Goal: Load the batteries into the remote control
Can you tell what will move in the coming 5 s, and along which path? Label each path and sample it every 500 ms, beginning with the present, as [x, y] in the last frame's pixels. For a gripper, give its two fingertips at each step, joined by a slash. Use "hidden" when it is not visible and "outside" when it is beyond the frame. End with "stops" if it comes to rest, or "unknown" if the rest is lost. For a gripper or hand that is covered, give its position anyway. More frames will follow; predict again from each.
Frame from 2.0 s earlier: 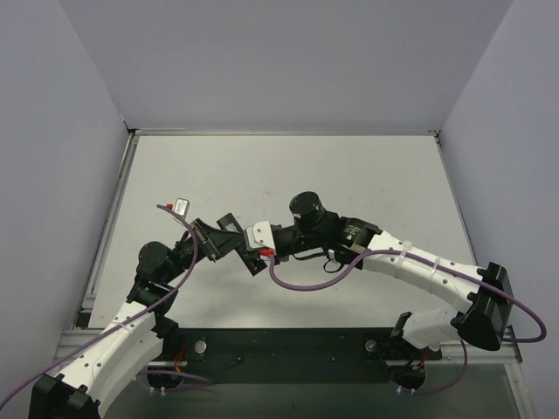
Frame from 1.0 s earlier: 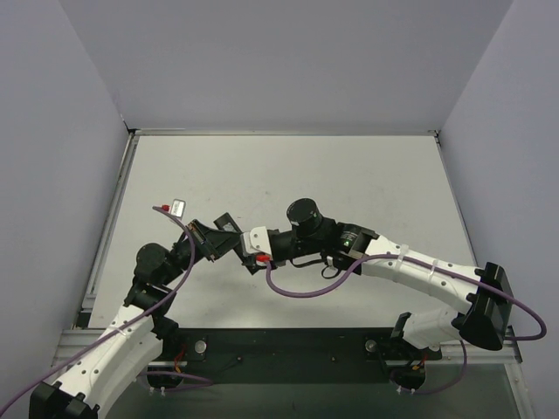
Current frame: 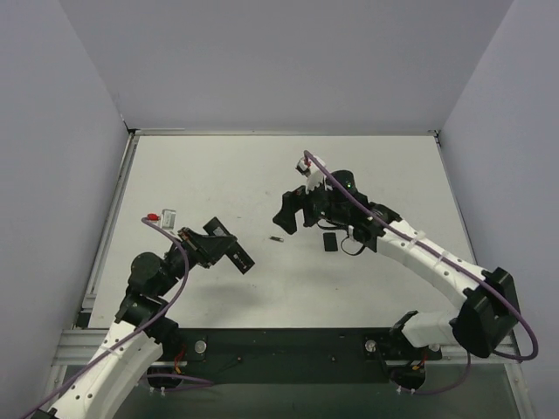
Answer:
black remote control: [229, 245] [225, 254] [225, 257] [226, 257] [226, 258] [225, 253] [224, 247] stops
small black battery: [239, 259] [234, 268] [235, 270] [235, 270] [237, 270] [238, 265] [237, 259] stops
robot's left gripper: [232, 236]/[235, 236] [227, 246]/[230, 246] [228, 248]/[231, 247] [228, 248]/[231, 247] [228, 252]/[231, 250] [227, 242]/[228, 241] [226, 238]/[227, 236] stops
robot's right gripper: [273, 220]/[293, 205] [281, 239]/[289, 235] [277, 242]/[281, 239] [279, 240]/[279, 239] [283, 247]/[283, 246] [265, 253]/[265, 253] [258, 263]/[258, 263] [252, 262]/[253, 262] [250, 261]/[250, 260] stops

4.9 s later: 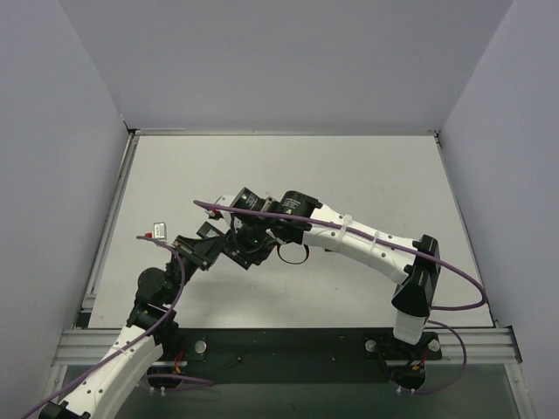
black remote control: [224, 246] [227, 247] [230, 248] [235, 253] [239, 255] [239, 254] [238, 254] stops
small black battery: [237, 258] [239, 259] [241, 261] [245, 265] stops
robot's left gripper: [228, 236]/[228, 235] [228, 236]/[228, 234] [231, 238]/[231, 235] [241, 248]/[241, 245] [243, 246]/[243, 244] [244, 245]/[243, 243] [244, 246]/[244, 244] [241, 243]/[241, 241] [237, 240]/[237, 238] [239, 238]/[238, 236] [239, 245]/[240, 244]
robot's right gripper: [248, 261]/[250, 259] [245, 261]/[249, 256] [243, 258]/[249, 246] [272, 273]/[271, 260] [259, 280]/[256, 272] [256, 279]/[253, 273] [253, 275]/[252, 272] [251, 271]/[250, 270] [250, 265]/[250, 265] [248, 248]/[248, 248] [269, 225]/[288, 207]

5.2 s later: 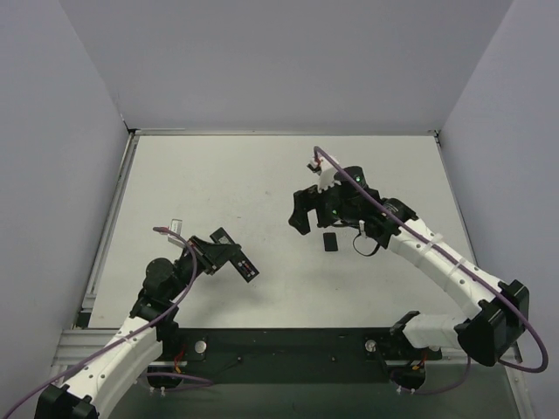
black remote control: [234, 255] [232, 256] [230, 257] [230, 255] [231, 252] [231, 248] stops
black battery cover: [330, 242] [330, 242] [326, 243] [314, 246] [295, 249] [271, 253] [259, 258] [254, 260] stops
robot's left gripper: [238, 246]/[239, 245] [234, 249]/[237, 247] [231, 249]/[233, 248] [232, 250]/[234, 248] [233, 244]/[234, 242] [232, 238]/[233, 236] stops
robot's right gripper: [289, 222]/[312, 208] [321, 246]/[346, 243] [323, 251]/[344, 249] [324, 248]/[332, 247] [288, 252]/[296, 247] [261, 264]/[267, 256] [250, 263]/[256, 255] [247, 266]/[253, 259] [247, 266]/[253, 258] [247, 266]/[253, 258] [250, 262]/[256, 254]

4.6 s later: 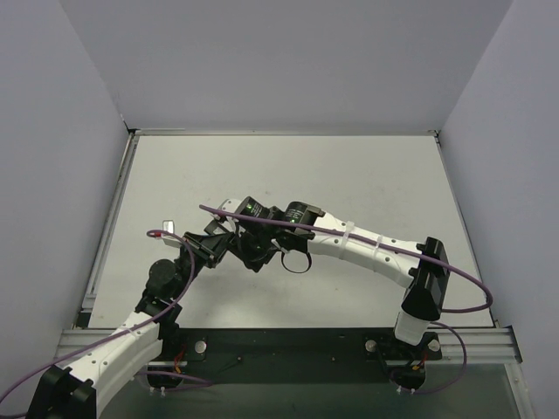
black battery cover: [252, 260] [252, 260] [253, 259] [255, 260] [256, 261] [256, 257] [257, 255] [263, 251] [287, 254] [300, 262] [302, 264]
robot's right gripper: [247, 265]/[254, 257] [250, 262]/[256, 254] [251, 263]/[257, 255] [252, 266]/[260, 256] [254, 265]/[261, 255] [255, 263]/[263, 254] [255, 261]/[262, 254] [257, 259]/[264, 252] [286, 256]/[293, 251] [290, 272]/[306, 263] [276, 239]/[292, 232]

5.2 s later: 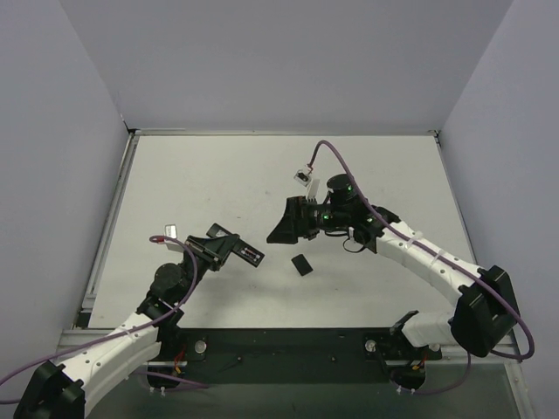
black battery cover: [302, 264] [302, 264] [302, 264] [302, 264] [302, 264] [302, 264] [302, 264] [302, 264] [296, 259] [289, 251] [269, 256]
robot's right gripper: [268, 239]/[280, 235] [255, 245]/[262, 245] [252, 253]/[255, 253] [253, 253]/[253, 253] [252, 250]/[256, 251] [273, 246]/[285, 242] [294, 270]/[310, 262] [298, 276]/[312, 267] [302, 274]/[309, 269] [287, 250]/[294, 244] [265, 261]/[271, 252]

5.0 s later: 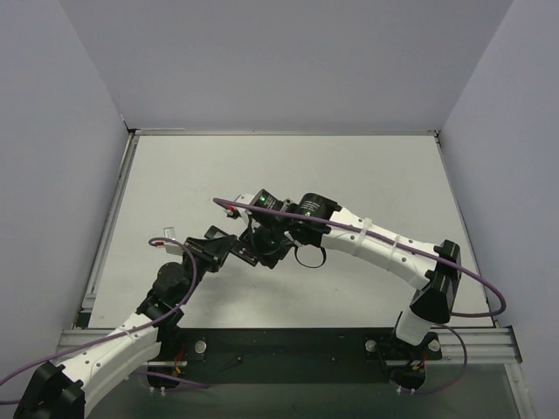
black battery cover: [267, 257] [260, 255] [254, 255] [254, 256] [254, 256] [253, 256] [253, 257] [252, 257] [250, 260] [249, 266] [249, 289]
robot's right gripper: [263, 261]/[270, 253] [257, 260]/[263, 251] [255, 262]/[260, 254] [253, 262]/[258, 254] [253, 263]/[258, 254] [252, 263]/[257, 254] [251, 263]/[257, 255] [251, 264]/[257, 254] [249, 266]/[257, 254] [247, 269]/[258, 251] [246, 265]/[258, 247]

